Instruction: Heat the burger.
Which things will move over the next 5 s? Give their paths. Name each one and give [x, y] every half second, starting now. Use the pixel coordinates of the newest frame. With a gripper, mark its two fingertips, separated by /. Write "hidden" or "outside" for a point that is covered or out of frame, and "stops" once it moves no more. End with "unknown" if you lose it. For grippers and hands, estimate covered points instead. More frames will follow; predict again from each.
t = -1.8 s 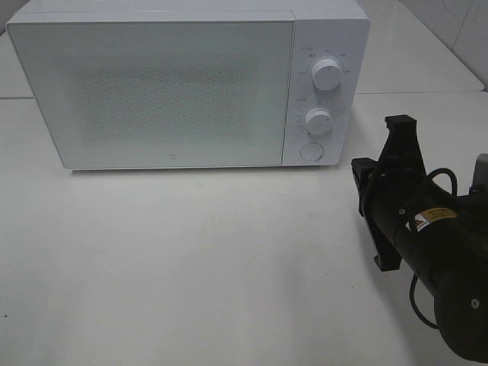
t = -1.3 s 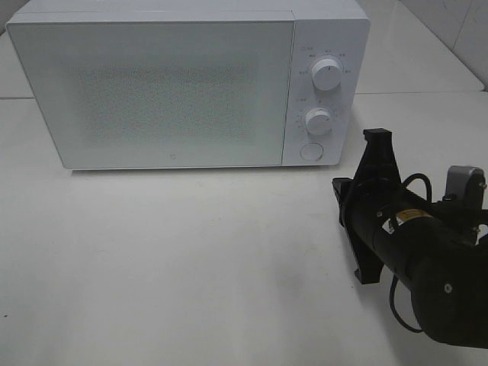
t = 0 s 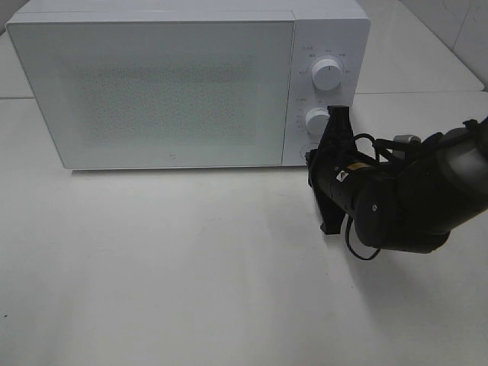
white microwave door: [160, 94] [160, 94] [160, 94] [160, 94] [160, 94] [142, 122] [110, 150] [88, 158] [84, 160] stops
right gripper: [313, 153]/[313, 159] [313, 151]/[313, 156] [313, 148]/[313, 153] [310, 148]/[310, 154] [310, 148]/[310, 153] [310, 147]/[310, 153] [310, 147]/[310, 152] [313, 145]/[313, 150] [316, 150]/[316, 155] [311, 169]/[312, 174] [302, 194]/[307, 199]

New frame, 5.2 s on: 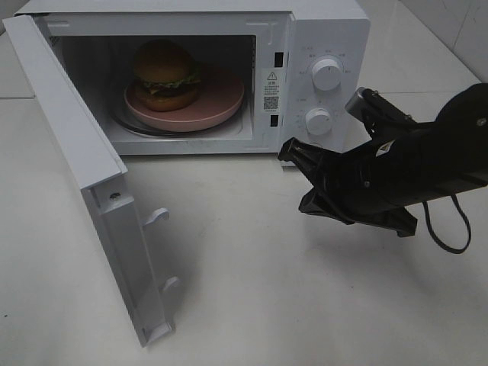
right gripper: [300, 207]/[306, 212] [329, 220]/[335, 224] [344, 219]/[349, 223] [355, 215]/[359, 219] [367, 210]/[370, 214] [327, 192]/[330, 196] [287, 170]/[290, 174] [252, 141]/[254, 155] [224, 127]/[225, 150] [199, 122]/[199, 148] [187, 121]/[187, 150]

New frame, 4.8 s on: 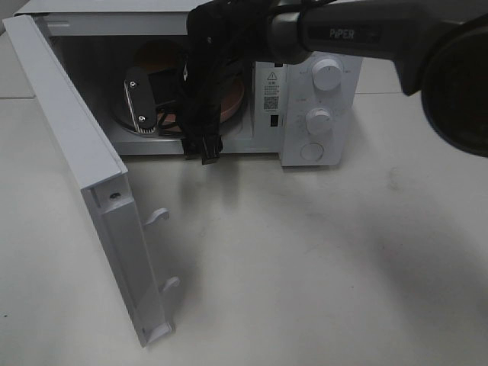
pink plate: [185, 98] [185, 98] [185, 99] [183, 102] [177, 108] [176, 117] [184, 119] [201, 127] [230, 142] [258, 156] [300, 175]
burger with lettuce: [166, 76] [166, 76] [165, 78] [161, 82] [152, 90] [147, 102] [153, 103] [169, 111] [197, 124] [225, 133] [265, 149]
right gripper: [190, 120]/[190, 149] [181, 122]/[181, 151] [187, 125]/[187, 140] [191, 129]/[191, 135] [191, 135]/[191, 141] [196, 144]/[196, 150] [208, 147]/[209, 153] [230, 156]/[231, 162] [266, 172]/[267, 179] [303, 190]/[304, 197] [356, 217]/[358, 225]

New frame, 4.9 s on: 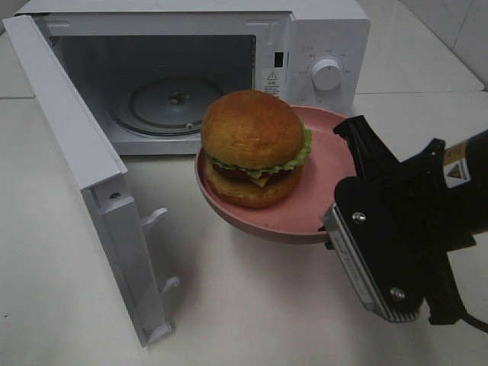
pink plate: [288, 175] [349, 179] [432, 161] [481, 153] hidden hidden [486, 236] [486, 238] [486, 239] [486, 236] [486, 235]
burger with lettuce: [254, 149] [312, 148] [392, 125] [465, 113] hidden hidden hidden hidden hidden hidden hidden
right gripper: [343, 215]/[345, 223] [408, 223]/[409, 232] [467, 206]/[467, 216] outside outside [486, 244]/[486, 253] [486, 241]/[486, 249] [484, 238]/[482, 246] [475, 235]/[472, 243] [461, 226]/[452, 235] [457, 211]/[427, 224]

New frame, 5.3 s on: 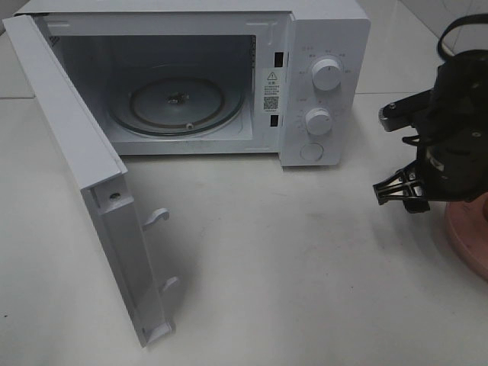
right gripper: [456, 195]/[416, 210] [432, 203]/[399, 213] [461, 191]/[425, 198] outside outside outside outside outside outside outside outside

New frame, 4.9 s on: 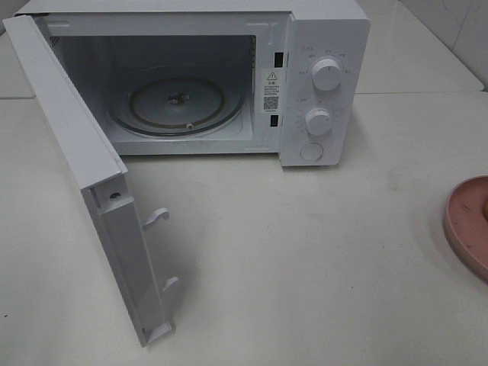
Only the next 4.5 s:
white microwave door: [84, 160] [84, 160] [84, 160] [84, 160] [94, 156] [111, 150] [128, 143] [146, 124] [157, 106] [159, 97]
left gripper: outside outside outside outside outside outside [95, 122]/[104, 124] [126, 103]/[134, 105] [152, 81]/[160, 83] [180, 69]/[187, 71]

